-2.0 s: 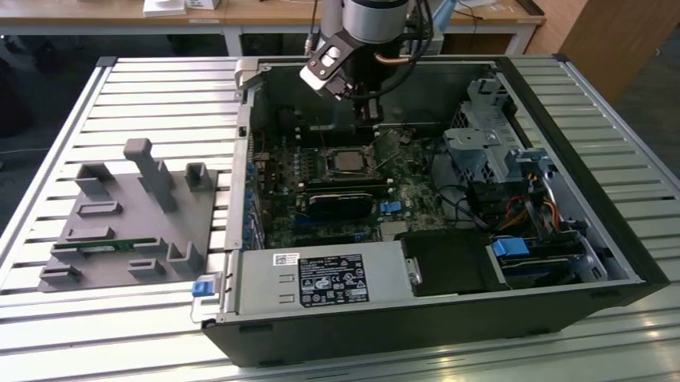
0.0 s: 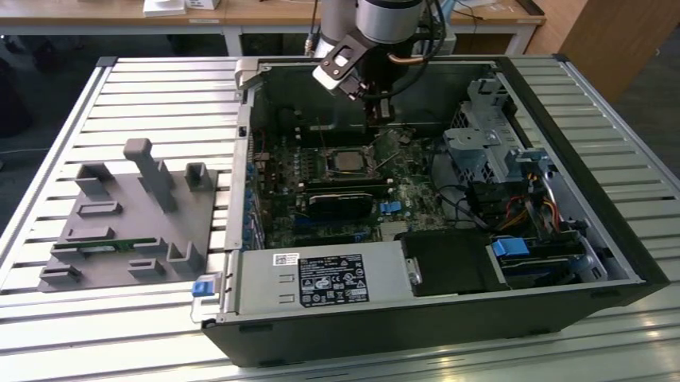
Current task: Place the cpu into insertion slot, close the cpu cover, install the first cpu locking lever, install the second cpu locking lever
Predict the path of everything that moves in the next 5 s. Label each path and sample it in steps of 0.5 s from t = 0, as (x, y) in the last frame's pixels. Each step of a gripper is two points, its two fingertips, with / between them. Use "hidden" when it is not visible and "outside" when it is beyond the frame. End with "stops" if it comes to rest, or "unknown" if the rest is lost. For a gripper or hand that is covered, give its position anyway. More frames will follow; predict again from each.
gripper: (369, 141)/(369, 140) (370, 141)/(370, 140) (372, 141)/(372, 140) (376, 140)/(376, 139) (378, 140)/(378, 139) (379, 140)/(379, 139) (381, 140)/(381, 139) (382, 140)/(382, 139) (384, 140)/(384, 139) (388, 141)/(388, 140) (392, 141)/(392, 140)

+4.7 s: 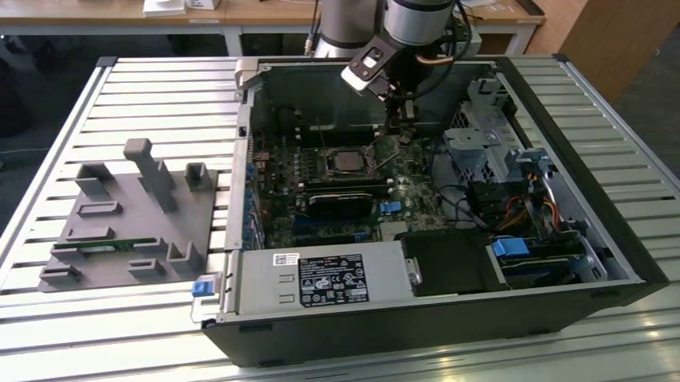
gripper: (390, 141)/(389, 140) (394, 141)/(393, 141) (397, 142)/(397, 141) (401, 142)/(401, 141) (404, 142)/(404, 141) (407, 143)/(407, 142) (407, 146)/(407, 145) (405, 148)/(405, 147) (404, 148)/(403, 147) stops

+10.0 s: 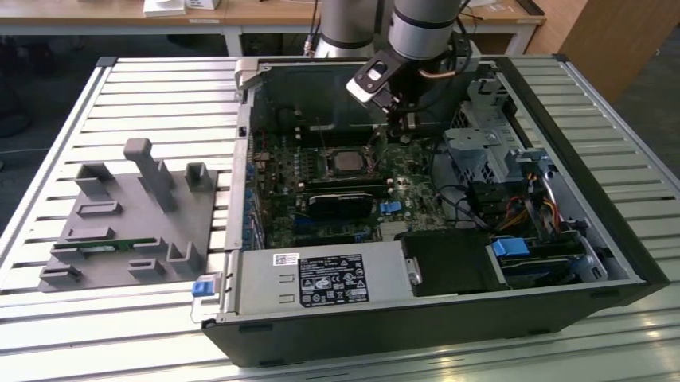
gripper: (390, 149)/(390, 148) (390, 149)/(389, 148) (389, 149)/(389, 148) (389, 149)/(388, 148) (388, 149)/(388, 148) (387, 149)/(386, 148) (386, 149)/(385, 148) (385, 149)/(384, 148) (382, 150)/(382, 149) (378, 151)/(378, 150) (374, 152)/(374, 151)

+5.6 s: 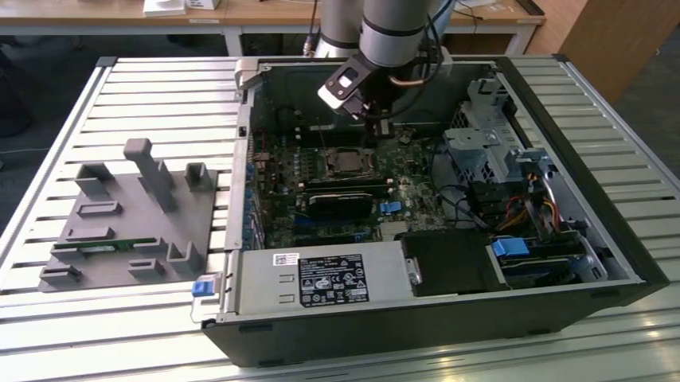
metal cpu locking lever: (361, 157) (359, 158) (357, 159) (356, 160) (355, 160) (354, 161) (353, 162) (352, 163) stops
gripper: (369, 153)/(369, 152) (364, 155)/(363, 154) (361, 156)/(360, 155) (360, 157)/(360, 156) (359, 157)/(359, 156) (358, 158)/(358, 157) (356, 158)/(356, 157) (354, 159)/(354, 158) (353, 161)/(353, 160) stops

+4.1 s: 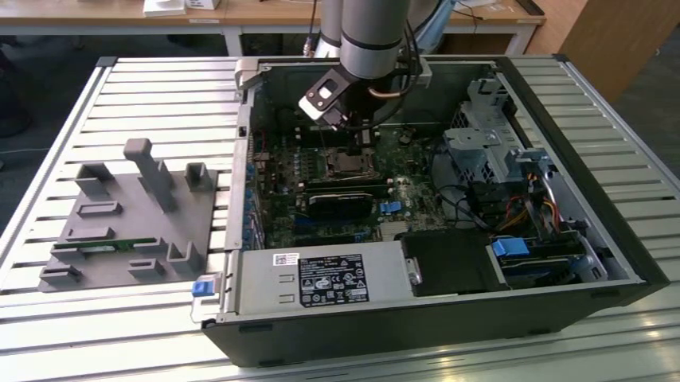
gripper: (353, 161)/(353, 160) (350, 161)/(350, 160) (348, 162)/(348, 161) (346, 162)/(346, 161) (344, 162)/(344, 161) stops

